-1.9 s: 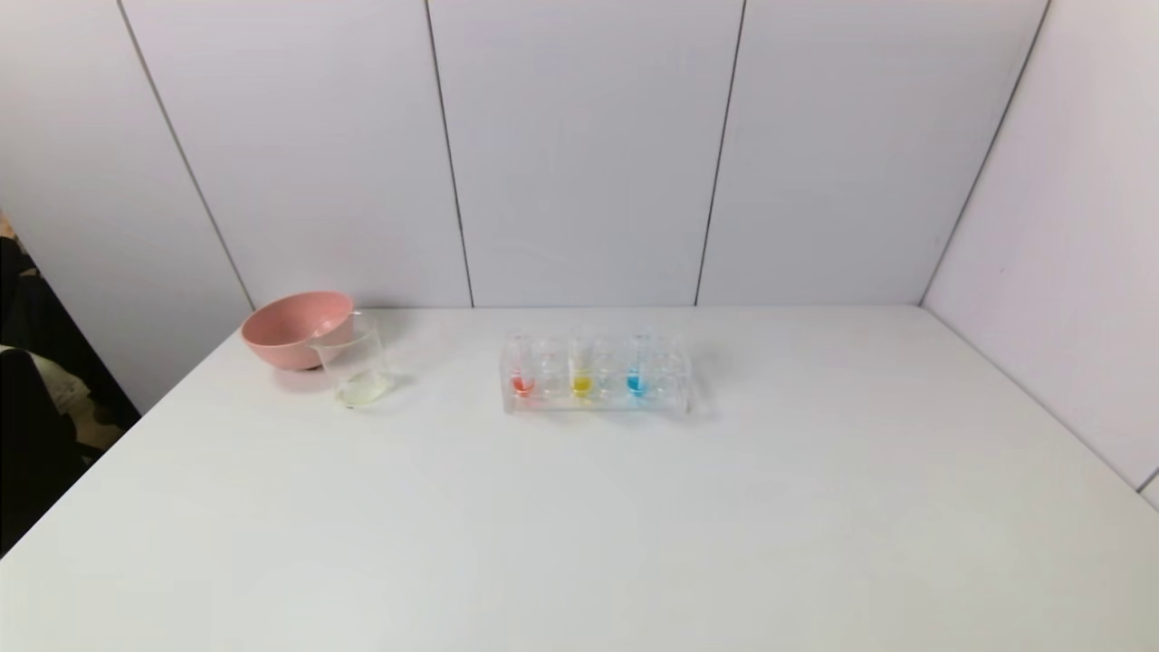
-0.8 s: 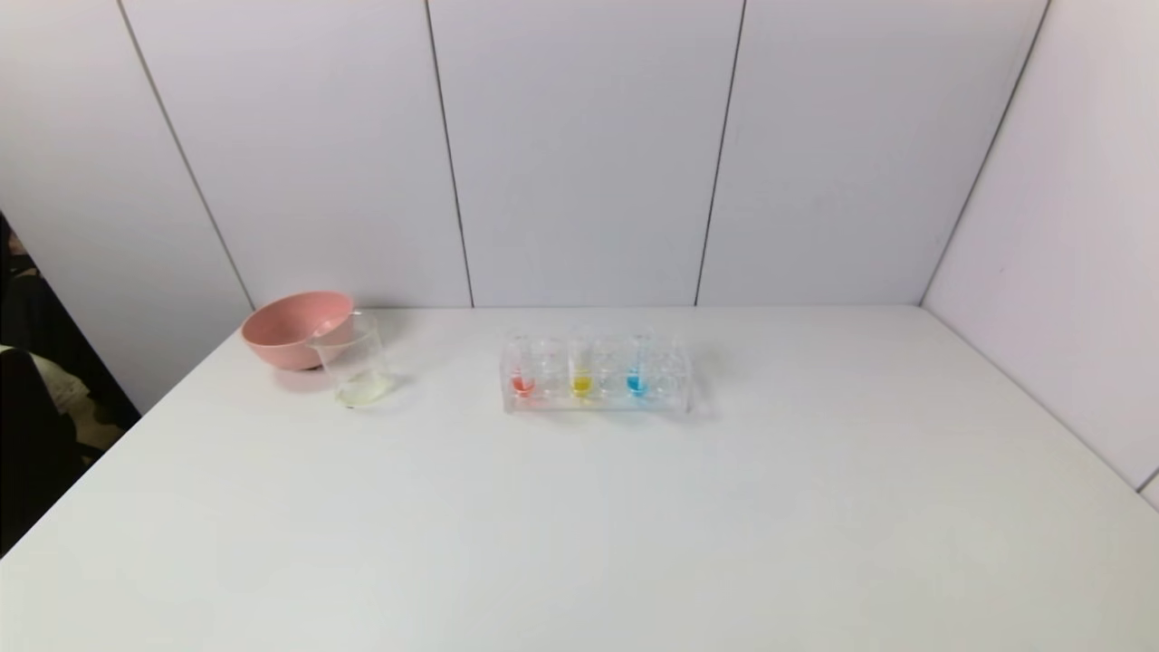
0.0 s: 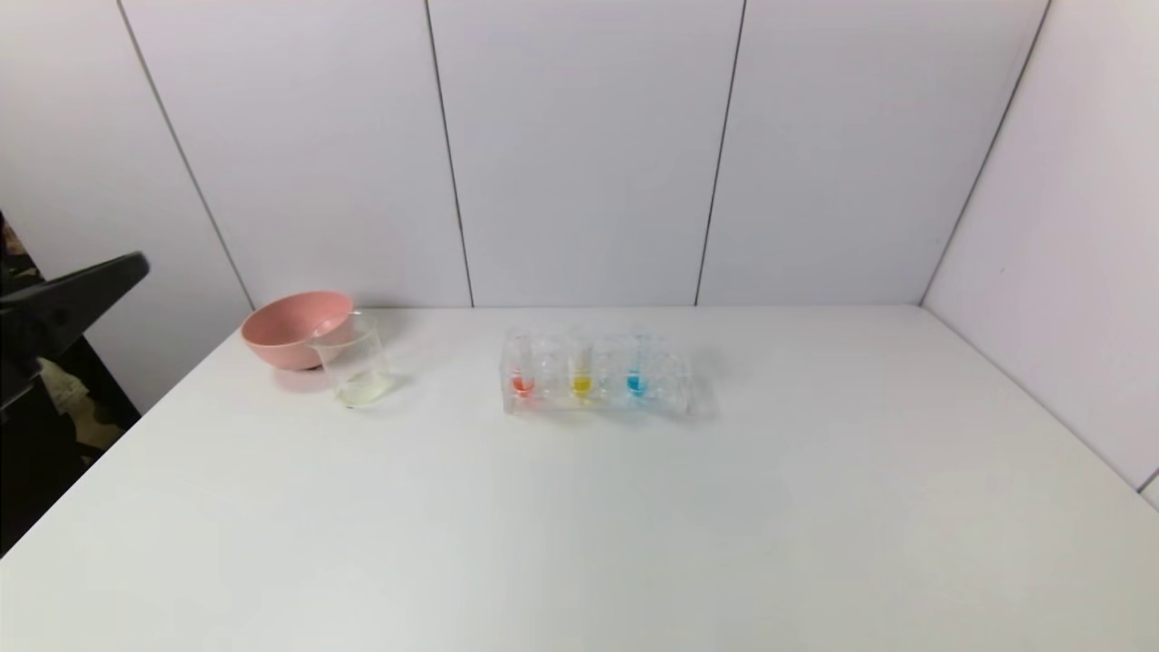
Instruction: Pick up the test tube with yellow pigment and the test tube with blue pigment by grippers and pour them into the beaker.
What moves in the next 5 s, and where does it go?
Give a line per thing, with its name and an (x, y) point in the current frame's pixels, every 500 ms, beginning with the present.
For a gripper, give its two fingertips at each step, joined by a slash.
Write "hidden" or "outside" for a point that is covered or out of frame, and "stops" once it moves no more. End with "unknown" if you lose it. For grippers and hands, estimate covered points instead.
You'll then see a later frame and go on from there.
robot's left gripper: (6, 291)/(132, 280) (261, 238)/(360, 233) (409, 269)/(503, 264) (482, 315)/(575, 316) (512, 351)/(601, 356) (526, 365)/(610, 371) (526, 350)/(604, 353) (535, 351)/(611, 355) (535, 342)/(610, 345) (538, 344)/(607, 347) (564, 346)/(583, 347)

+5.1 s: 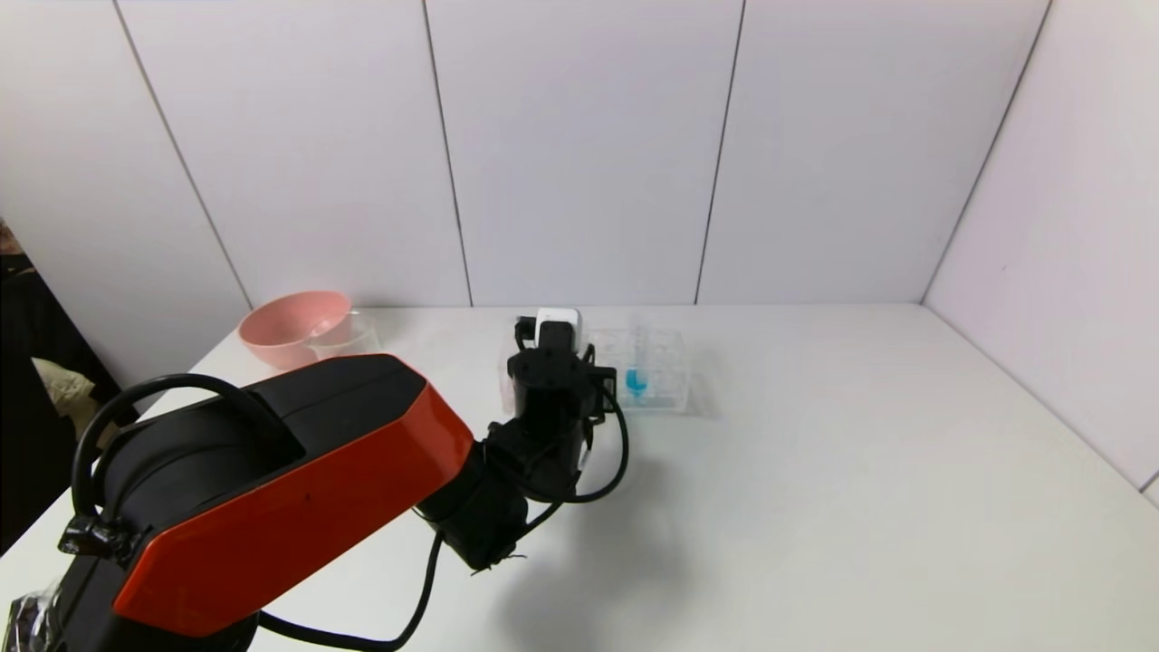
test tube with yellow pigment: (581, 360) (581, 357) (580, 353) (577, 337) (574, 314) (567, 287) (528, 243) (416, 217) (317, 222) (268, 231) (244, 240)
robot's left gripper: (565, 346)/(581, 346) (564, 345)/(580, 346) (564, 342)/(580, 342) (562, 327)/(578, 328) (559, 306)/(576, 306) (558, 286)/(576, 286) (521, 241)/(540, 241) (403, 194)/(424, 193) (298, 209)/(319, 207) (233, 229)/(253, 227) (214, 240)/(233, 238)

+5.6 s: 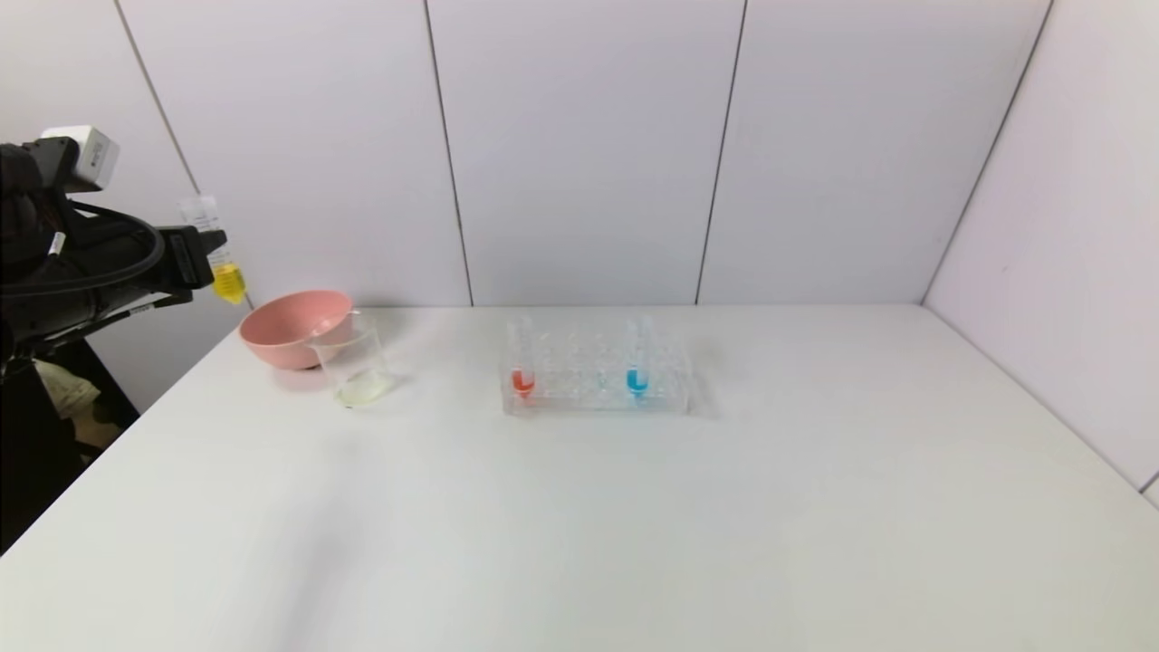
test tube with yellow pigment: (215, 250) (221, 269) (228, 272) (222, 266) (215, 270) (227, 270) (239, 270) (246, 273) (245, 282) (248, 288) (254, 289)
robot's left gripper: (198, 240)/(217, 239) (204, 256)/(223, 257) (214, 260)/(232, 262) (213, 251)/(229, 257) (209, 253)/(224, 261) (219, 230)/(230, 243) (245, 247)/(250, 263) (248, 263)/(249, 280) (248, 269)/(248, 286) (249, 275)/(248, 292) (260, 279)/(258, 296)

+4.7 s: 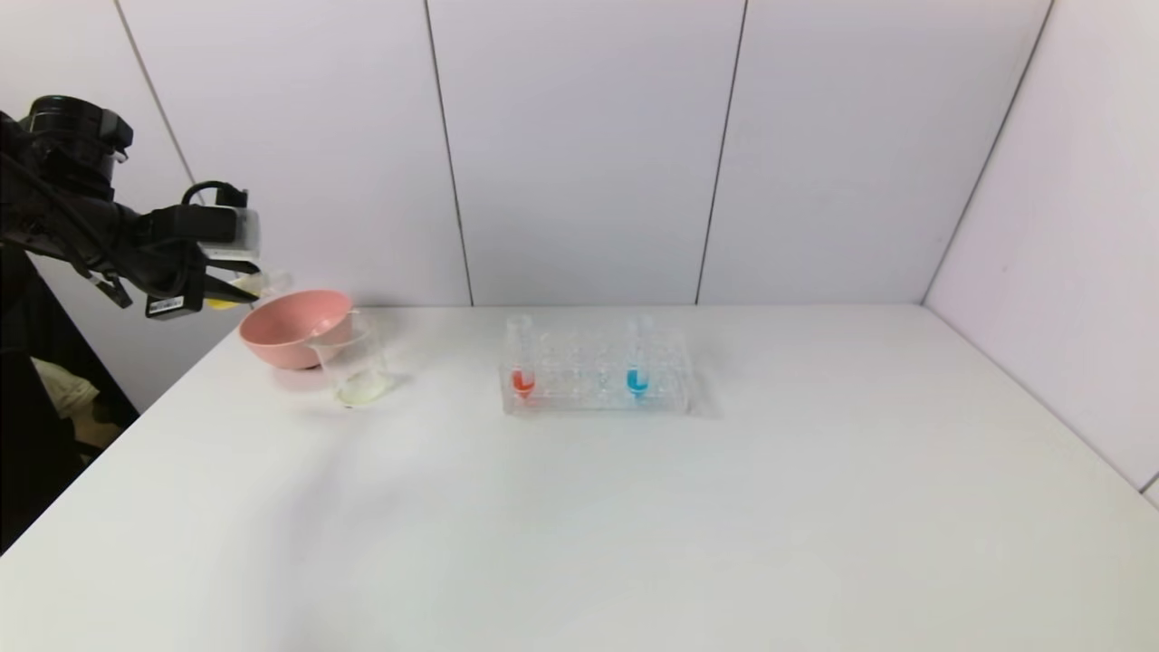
test tube with yellow pigment: (250, 290) (255, 288) (261, 286) (266, 284) (270, 285) (273, 286) (276, 286) stops
robot's left gripper: (254, 277)/(254, 293) (262, 277)/(260, 293) (266, 273)/(263, 289) (274, 274)/(271, 290) stops

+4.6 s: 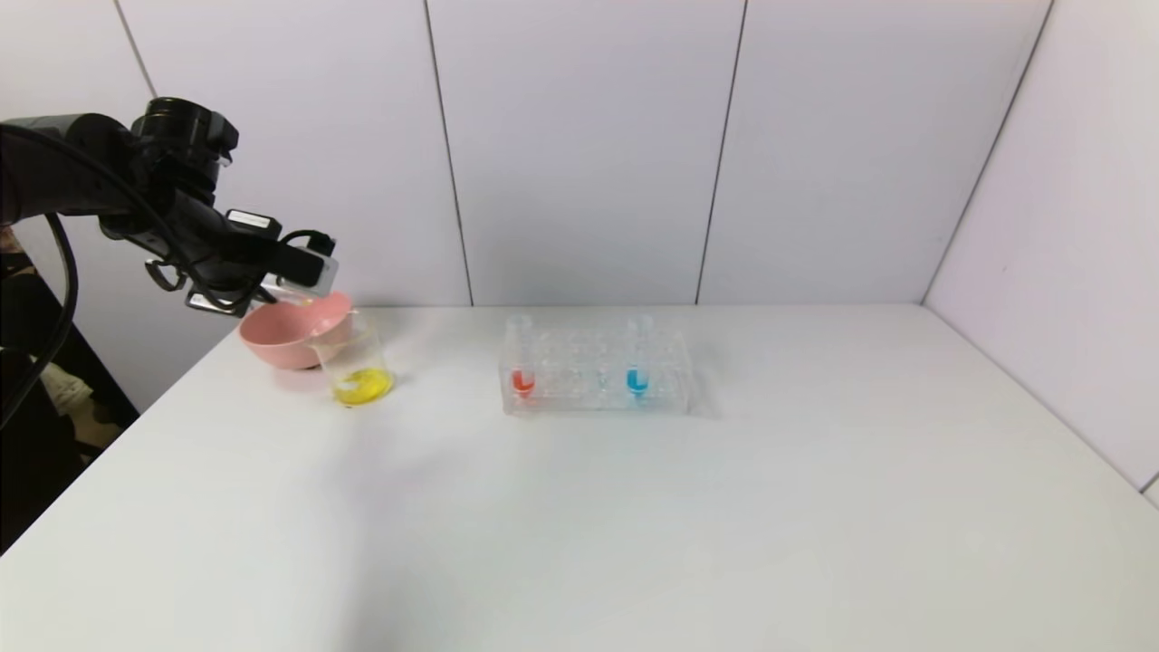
test tube with yellow pigment: (286, 288) (286, 286) (304, 277) (296, 251) (284, 238) (280, 260) (284, 284) (305, 320) (312, 334) stops
robot's left gripper: (280, 279)/(274, 295) (281, 278)/(274, 293) (303, 265)/(305, 281) (301, 230)/(311, 239) (278, 221)/(290, 226) (277, 244)/(289, 249) (283, 268)/(295, 273) (279, 274)/(298, 280) (262, 269)/(314, 282) (252, 230)/(313, 242) (219, 149)/(294, 153)

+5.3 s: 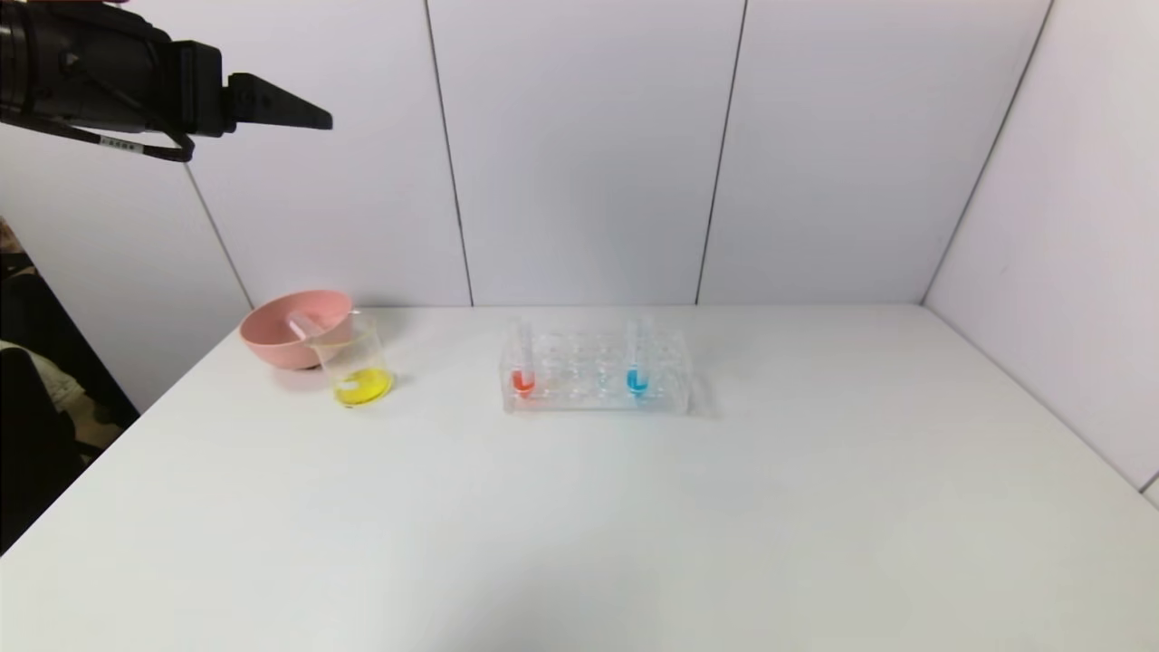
robot's left gripper: (243, 116)/(322, 116) (336, 114)/(440, 120) (456, 224)/(584, 242) (567, 299)/(686, 313) (613, 339)/(715, 347) (608, 336)/(695, 339) (613, 346)/(692, 348) (608, 341)/(681, 343) (615, 342)/(668, 344) (633, 344)/(650, 345) (635, 344)/(652, 345)

